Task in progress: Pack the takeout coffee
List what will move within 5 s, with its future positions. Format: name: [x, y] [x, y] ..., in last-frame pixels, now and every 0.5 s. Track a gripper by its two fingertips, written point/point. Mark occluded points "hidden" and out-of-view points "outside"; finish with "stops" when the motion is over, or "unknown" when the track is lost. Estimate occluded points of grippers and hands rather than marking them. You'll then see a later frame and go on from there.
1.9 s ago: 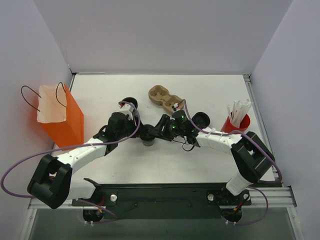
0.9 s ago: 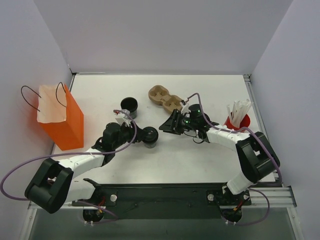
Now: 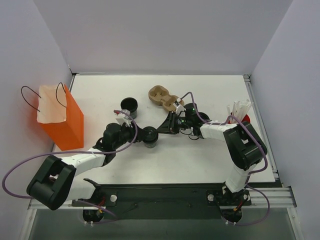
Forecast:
dark coffee cup with black lid: [150, 137] [150, 136] [151, 135] [148, 138] [144, 143] [144, 146] [146, 150] stops
robot's left gripper: [142, 133]/[148, 133] [143, 131]/[149, 131] [145, 129]/[151, 129] [143, 131]/[149, 130] [139, 137]/[144, 136] [137, 141]/[144, 140] [139, 145]/[145, 145] [139, 146]/[145, 145] [139, 146]/[145, 146] [139, 146]/[145, 145] [139, 144]/[145, 143]
robot's right gripper: [156, 131]/[157, 132] [157, 133]/[158, 134] [159, 132]/[160, 133] [156, 136]/[157, 137] [152, 141]/[153, 142] [151, 142]/[152, 143] [152, 142]/[154, 143] [156, 150]/[158, 151] [153, 154]/[155, 154] [152, 155]/[152, 156] [152, 152]/[154, 152]

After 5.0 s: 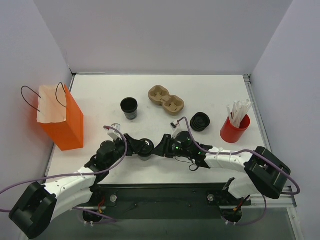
robot's left gripper: [139, 143]/[145, 142] [136, 144]/[146, 144] [129, 135]/[142, 134] [130, 145]/[140, 145] [133, 145]/[143, 145] [135, 146]/[142, 146] [138, 144]/[144, 144] [140, 144]/[145, 143] [141, 143]/[145, 142] [142, 142]/[145, 141] [143, 141]/[147, 141]
robot's right gripper: [153, 152]/[155, 152] [158, 151]/[164, 151] [157, 146]/[167, 144] [155, 141]/[162, 140] [155, 146]/[159, 146] [153, 147]/[156, 148] [155, 145]/[157, 145] [157, 141]/[160, 142] [156, 138]/[157, 139] [156, 141]/[156, 141] [159, 141]/[160, 142]

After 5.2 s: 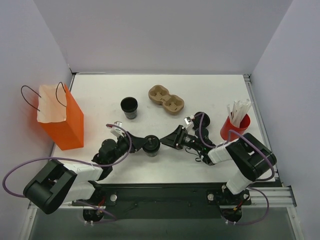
dark coffee cup with black lid: [151, 145] [151, 146] [152, 145] [152, 145] [153, 144] [153, 143] [153, 143] [155, 144] [158, 145] stops
robot's left gripper: [144, 142]/[147, 141] [144, 142]/[148, 141] [144, 141]/[148, 141] [145, 140]/[148, 139] [145, 139]/[148, 139] [146, 139]/[149, 138] [146, 138]/[149, 137] [148, 140]/[151, 139] [151, 141]/[154, 141] stops
robot's right gripper: [160, 141]/[162, 143] [159, 148]/[161, 149] [158, 149]/[159, 150] [157, 151]/[158, 151] [156, 151]/[157, 151] [159, 147]/[160, 148] [156, 149]/[158, 150] [161, 149]/[164, 149] [173, 135]/[178, 136] [168, 141]/[171, 141] [166, 142]/[168, 143]

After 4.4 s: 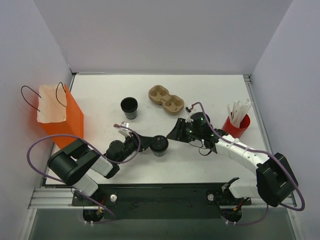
robot's right gripper: [168, 138]/[171, 139] [166, 141]/[168, 142] [167, 144]/[170, 146] [167, 150]/[170, 151] [166, 149]/[168, 151] [165, 149]/[168, 151] [164, 149]/[166, 150] [166, 149]/[166, 150] [166, 148]/[166, 148] [165, 147]/[165, 148] [162, 145]/[163, 145]

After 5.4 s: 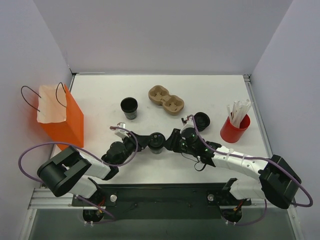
robot's right gripper: [164, 145]/[167, 145] [171, 142]/[174, 143] [167, 141]/[169, 142] [165, 142]/[167, 143] [166, 145]/[168, 146] [166, 146]/[167, 147] [166, 146]/[166, 146] [166, 145]/[168, 146] [163, 143]/[165, 143] [164, 141]/[167, 142] [165, 143]/[168, 144]

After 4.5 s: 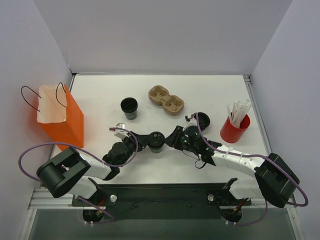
dark coffee cup with black lid: [156, 142] [157, 142] [157, 142] [158, 143] [158, 143] [160, 144] [160, 144] [163, 145] [167, 146] stops
robot's left gripper: [147, 140]/[150, 138] [148, 140]/[151, 139] [148, 140]/[151, 139] [148, 140]/[151, 139] [148, 141]/[152, 140] [149, 143]/[155, 141] [153, 144]/[160, 144] [156, 145]/[162, 144] [159, 144]/[165, 145] stops
robot's right gripper: [164, 141]/[167, 142] [165, 143]/[168, 144] [164, 134]/[168, 135] [161, 137]/[163, 138] [162, 139]/[164, 139] [164, 139]/[165, 140] [163, 139]/[165, 139] [165, 140]/[169, 141] [173, 140]/[175, 141] stops

